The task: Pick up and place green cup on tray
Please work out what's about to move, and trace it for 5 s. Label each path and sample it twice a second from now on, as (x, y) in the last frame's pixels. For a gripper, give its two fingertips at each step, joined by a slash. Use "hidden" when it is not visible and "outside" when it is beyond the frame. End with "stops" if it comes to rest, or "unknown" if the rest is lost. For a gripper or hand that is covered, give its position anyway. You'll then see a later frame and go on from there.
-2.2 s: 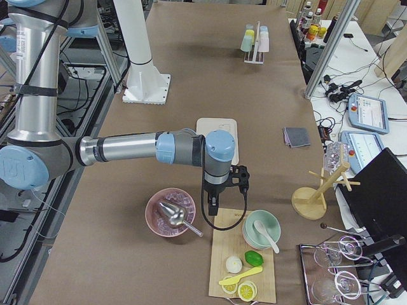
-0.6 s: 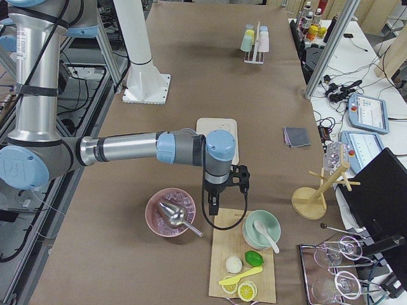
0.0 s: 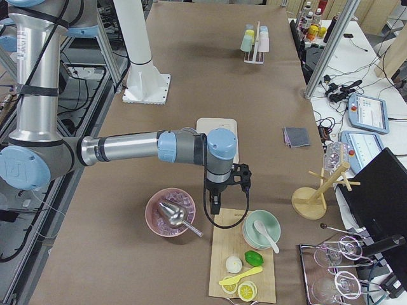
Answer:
robot's left gripper: outside outside outside outside outside/(235, 5) (225, 16)/(222, 23) (229, 23)/(218, 32) (241, 18)/(230, 23) (248, 25)/(239, 26) (249, 32)/(241, 30) (243, 40)/(236, 35)
robot's right gripper: (213, 189)/(214, 211) (215, 188)/(215, 210) (218, 188)/(220, 211) (219, 185)/(222, 207) (222, 176)/(223, 199) (229, 160)/(228, 181) (239, 149)/(237, 168) (234, 153)/(232, 170) (227, 151)/(225, 167) (223, 153)/(222, 168) (218, 162)/(219, 175)

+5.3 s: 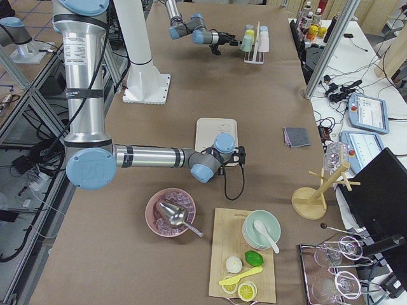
light green cup: (247, 43) (247, 43) (247, 43) (247, 43) (247, 43) (247, 42) (248, 40) (249, 38) (249, 36) stops
cream rectangular tray: (217, 142) (217, 141) (217, 141) (217, 141) (217, 141) (218, 139) (222, 130) (226, 121) (228, 113) (225, 103) (222, 93)
robot's left gripper: (242, 42)/(235, 36) (242, 45)/(236, 38) (244, 45)/(238, 39) (247, 46)/(241, 39) (251, 47)/(244, 40) (252, 46)/(246, 39) (253, 45)/(247, 38) (253, 43)/(249, 37) (254, 36)/(250, 31) (254, 27)/(250, 22) (255, 23)/(251, 22)
robot's right gripper: (220, 160)/(220, 171) (224, 155)/(224, 164) (222, 158)/(222, 167) (222, 160)/(222, 169) (222, 160)/(221, 169) (221, 162)/(221, 168) (221, 164)/(221, 164) (225, 156)/(225, 156) (232, 129)/(232, 129) (233, 108)/(233, 109) (231, 100)/(231, 100)

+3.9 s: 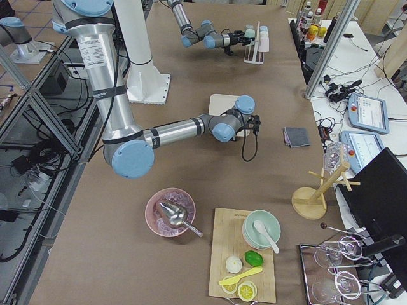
light green cup: (249, 37) (249, 35) (250, 34) (250, 32) (246, 43) (241, 55) (235, 62) (227, 65) (223, 70) (223, 75) (223, 78)
cream rectangular tray: (229, 115) (226, 105) (223, 95) (220, 86) (220, 88) (219, 90) stops
robot's left gripper: (254, 38)/(250, 33) (254, 29)/(250, 24) (255, 22)/(251, 19) (256, 31)/(252, 34) (254, 46)/(247, 52) (249, 58)/(241, 66) (240, 65)/(231, 71) (232, 69)/(222, 73) (230, 77)/(220, 79) (230, 82)/(221, 85) (229, 84)/(220, 87)
robot's right gripper: (232, 136)/(232, 136) (233, 112)/(233, 112) (232, 101)/(232, 101) (223, 101)/(223, 102) (221, 105)/(221, 106) (222, 108)/(222, 108) (222, 108)/(222, 109) (223, 104)/(223, 114) (224, 107)/(225, 119) (233, 118)/(236, 130) (238, 143)/(240, 156)

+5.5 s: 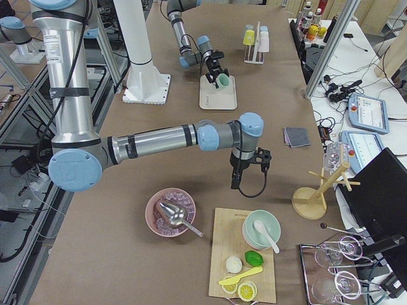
robot's left gripper: (227, 86)/(218, 88) (227, 86)/(218, 88) (227, 85)/(218, 88) (228, 84)/(218, 87) (229, 82)/(217, 86) (230, 75)/(216, 79) (241, 67)/(229, 76) (269, 36)/(263, 49) (273, 13)/(270, 23) (258, 6)/(258, 13) (242, 1)/(242, 5)
robot's right gripper: (236, 170)/(233, 188) (221, 195)/(218, 216) (214, 196)/(213, 218) (213, 194)/(212, 216) stops

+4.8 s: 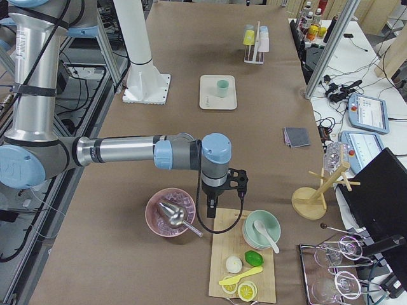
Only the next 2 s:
robot's left gripper: (248, 2)/(248, 6) outside/(232, 1) outside stops

